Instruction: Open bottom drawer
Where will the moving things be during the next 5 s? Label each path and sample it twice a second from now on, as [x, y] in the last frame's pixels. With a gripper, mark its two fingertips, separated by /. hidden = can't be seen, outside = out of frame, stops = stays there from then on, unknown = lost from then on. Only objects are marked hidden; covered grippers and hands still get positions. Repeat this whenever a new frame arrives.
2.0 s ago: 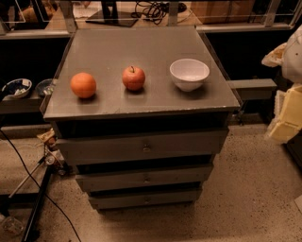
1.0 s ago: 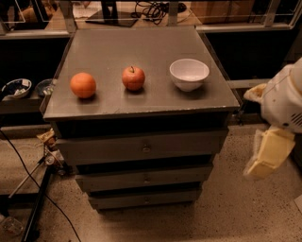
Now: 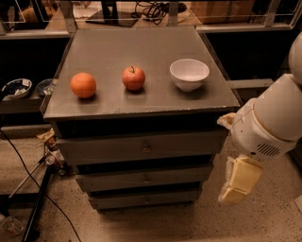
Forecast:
robot gripper with yellow fingers: [218, 122]/[223, 200] [214, 134]/[215, 212] [208, 145]/[206, 221] [203, 150]/[203, 226] [190, 160]/[190, 235] [184, 168]/[178, 232] [182, 174]/[177, 238] [178, 183]/[176, 240] [177, 184]/[175, 240] [179, 188]/[174, 240] [177, 190]/[172, 240]

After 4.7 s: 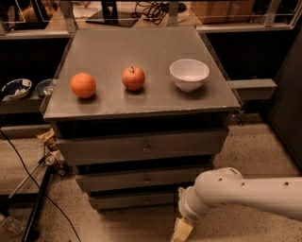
robot gripper with yellow fingers: [179, 190]/[174, 240] [176, 190]/[170, 240] [172, 191]/[167, 240] [170, 191]/[164, 240] [169, 198]/[164, 240] [171, 195]/[164, 240] [174, 194]/[165, 238] [175, 194]/[166, 236] [172, 194]/[165, 236] [171, 194]/[163, 235] [170, 194]/[162, 233]

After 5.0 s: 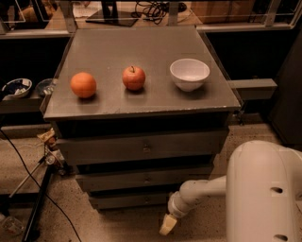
robot gripper with yellow fingers: [170, 194]/[162, 233] [169, 193]/[160, 229] [169, 191]/[159, 226] [168, 190]/[158, 224] [167, 188]/[157, 221] [165, 187]/[156, 219] [164, 188]/[155, 221] [165, 190]/[156, 224] [169, 194]/[160, 229] [174, 197]/[164, 234] [174, 197]/[163, 233]

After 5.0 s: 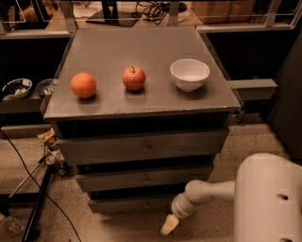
gray drawer with small knob: [145, 200] [145, 200] [145, 200] [145, 200] [145, 200] [145, 200] [146, 201] [146, 202] [146, 204] stops
robot gripper with yellow fingers: [174, 197]/[163, 233] [172, 194]/[162, 229] [171, 192]/[160, 226] [169, 191]/[159, 225] [168, 190]/[157, 223] [167, 193]/[159, 224] [165, 199]/[162, 217] [165, 204]/[165, 212] [167, 205]/[167, 211] stops

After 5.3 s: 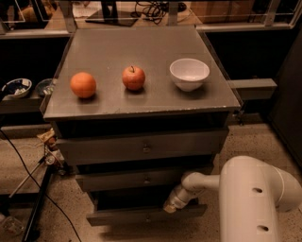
robot gripper with yellow fingers: [165, 205]/[166, 210] [171, 213]/[172, 218] [176, 220]/[178, 225] [178, 215]/[177, 231] [183, 204]/[177, 240] [178, 201]/[173, 237] [173, 197]/[169, 233] [174, 198]/[169, 234] [174, 199]/[169, 235] [171, 201]/[168, 226] [171, 202]/[169, 220]

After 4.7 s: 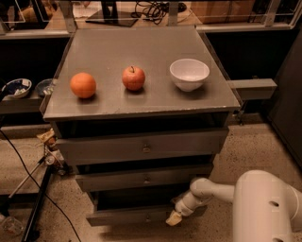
robot gripper with yellow fingers: [171, 201]/[168, 223] [171, 202]/[169, 219] [171, 203]/[170, 217] [171, 204]/[170, 217] [170, 209]/[171, 220] [170, 218]/[172, 224] [170, 220]/[172, 225] [171, 219]/[172, 227] [171, 215]/[170, 234] [175, 206]/[172, 239] [177, 203]/[173, 240]

